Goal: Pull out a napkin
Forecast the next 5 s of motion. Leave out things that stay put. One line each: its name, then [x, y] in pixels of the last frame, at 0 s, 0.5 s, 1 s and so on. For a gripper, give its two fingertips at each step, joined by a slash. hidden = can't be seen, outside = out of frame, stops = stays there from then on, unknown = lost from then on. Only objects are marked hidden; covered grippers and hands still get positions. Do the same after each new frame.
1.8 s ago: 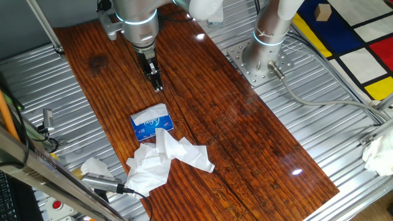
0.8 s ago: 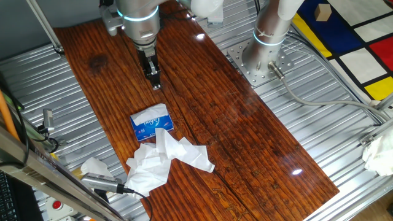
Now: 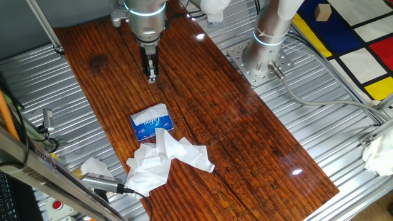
gripper: [150, 82]/[150, 81] [149, 82]/[149, 82] [146, 84]/[146, 84] [142, 87]/[142, 87] [135, 90]/[135, 90] [130, 96]/[130, 96] [131, 98]/[131, 98] [133, 98]/[133, 98] [136, 96]/[136, 96] [139, 91]/[139, 91] [141, 88]/[141, 88]

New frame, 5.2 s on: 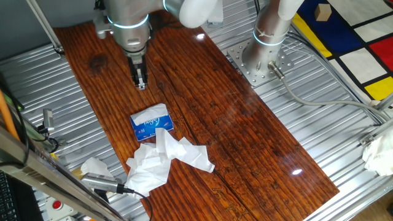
gripper: [141, 87]/[141, 87] [148, 84]/[148, 84] [155, 85]/[155, 85] [153, 83]/[153, 83] [142, 89]/[142, 89] [134, 95]/[134, 95] [131, 100]/[131, 100] [134, 103]/[134, 103] [138, 104]/[138, 104] [141, 104]/[141, 104] [145, 100]/[145, 100]

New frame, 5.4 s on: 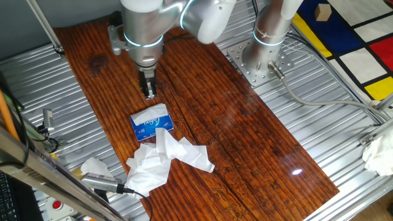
gripper: [148, 97]/[148, 97] [155, 94]/[155, 94] [155, 94]/[155, 94] [155, 93]/[155, 93] [155, 93]/[155, 93] [155, 94]/[155, 94] [155, 94]/[155, 94] [155, 94]/[155, 94] [155, 94]/[155, 94] [154, 94]/[154, 94] [148, 96]/[148, 96]

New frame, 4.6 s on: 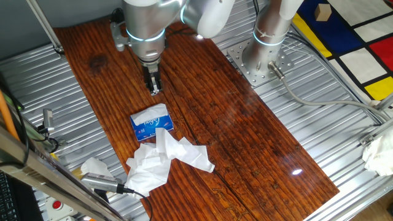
gripper: [153, 93]/[153, 93] [148, 97]/[148, 97] [147, 101]/[147, 101] [146, 105]/[146, 105] [146, 107]/[146, 106] [147, 109]/[145, 102] [149, 110]/[145, 96] [150, 110]/[146, 94] [152, 112]/[149, 96] [156, 113]/[153, 100] [156, 113]/[153, 100]

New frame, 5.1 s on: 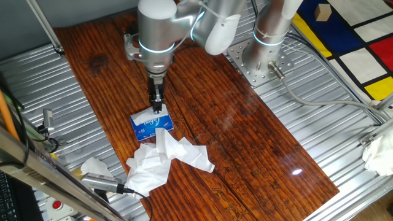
gripper: [156, 113]/[153, 100] [156, 113]/[153, 100] [156, 113]/[153, 100] [158, 113]/[156, 102] [158, 109]/[157, 106] stops

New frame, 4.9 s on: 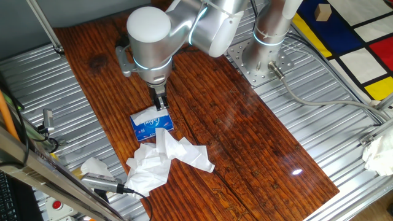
gripper: [159, 106]/[159, 106] [158, 106]/[158, 106] [158, 107]/[158, 107] [151, 110]/[151, 110] [147, 112]/[147, 112] [141, 111]/[141, 111] [136, 113]/[136, 113] [136, 115]/[134, 111] [136, 119]/[133, 110] stops

